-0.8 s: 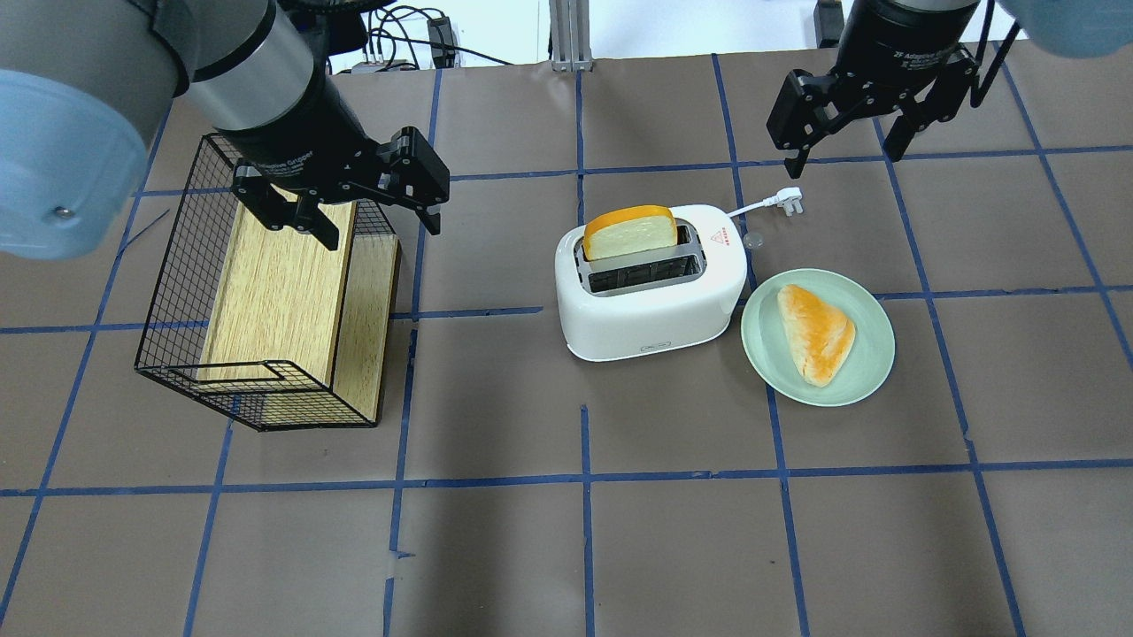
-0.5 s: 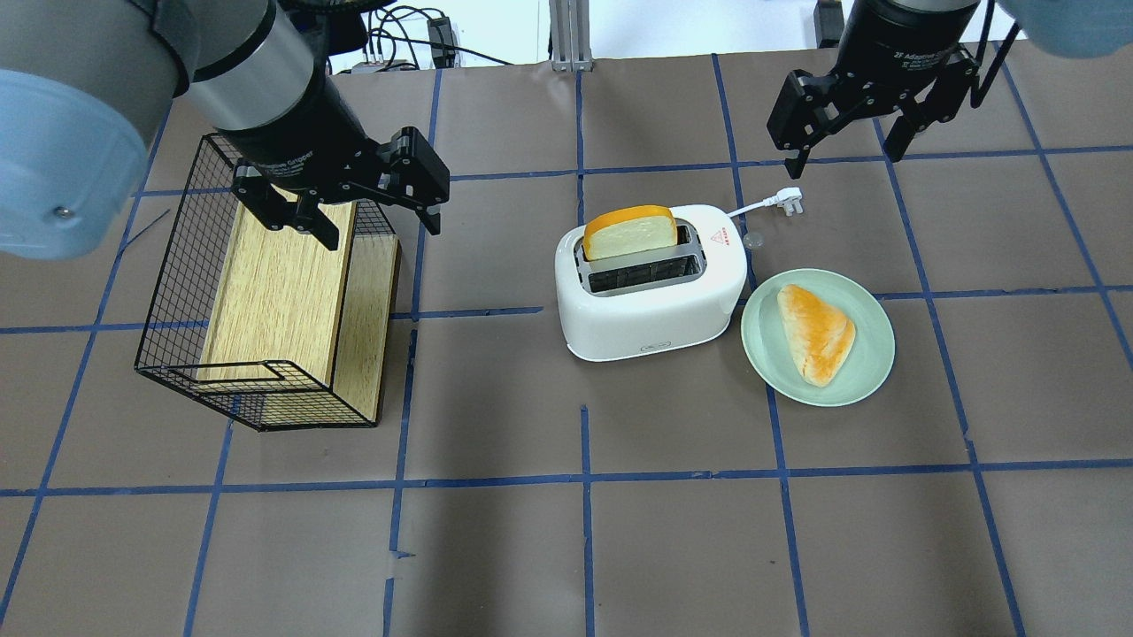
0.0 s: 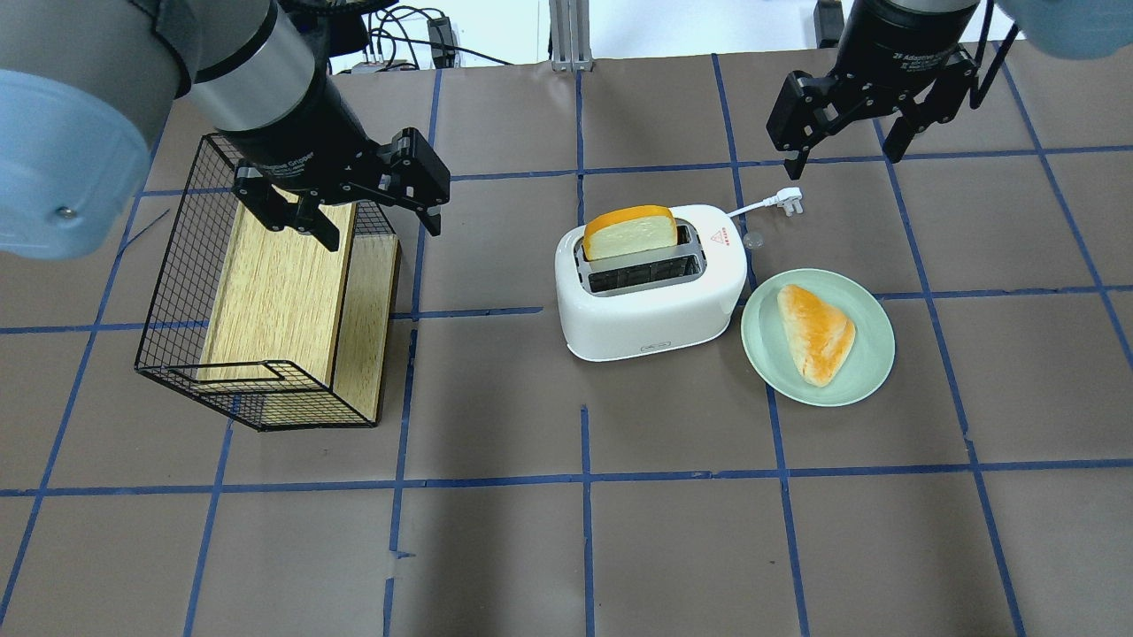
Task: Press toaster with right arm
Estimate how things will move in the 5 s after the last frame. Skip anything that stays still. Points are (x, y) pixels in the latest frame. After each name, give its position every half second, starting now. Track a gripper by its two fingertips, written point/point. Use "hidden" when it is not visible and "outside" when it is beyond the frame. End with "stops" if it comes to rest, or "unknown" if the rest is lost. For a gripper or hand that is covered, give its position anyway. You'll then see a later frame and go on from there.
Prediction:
right gripper: (793, 175)/(892, 157) (792, 175)/(891, 159) (793, 172)/(886, 155) (811, 161)/(858, 152) (821, 166)/(830, 167) (804, 192)/(815, 194) (786, 212)/(799, 213) (771, 223)/(786, 223) (760, 233)/(774, 233) (752, 250)/(765, 250) (748, 254)/(760, 254)

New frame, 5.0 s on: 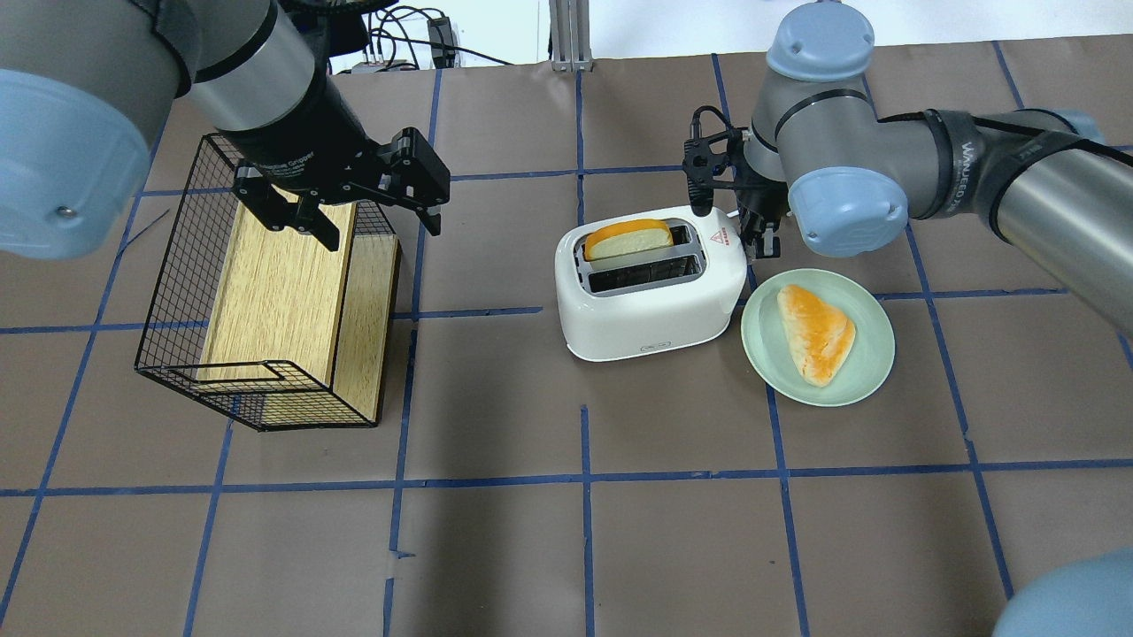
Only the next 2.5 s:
right gripper: (747, 255)/(759, 255) (745, 257)/(757, 257) (743, 260)/(756, 260) (745, 259)/(757, 259) (750, 239)/(762, 240) (762, 198)/(772, 199)

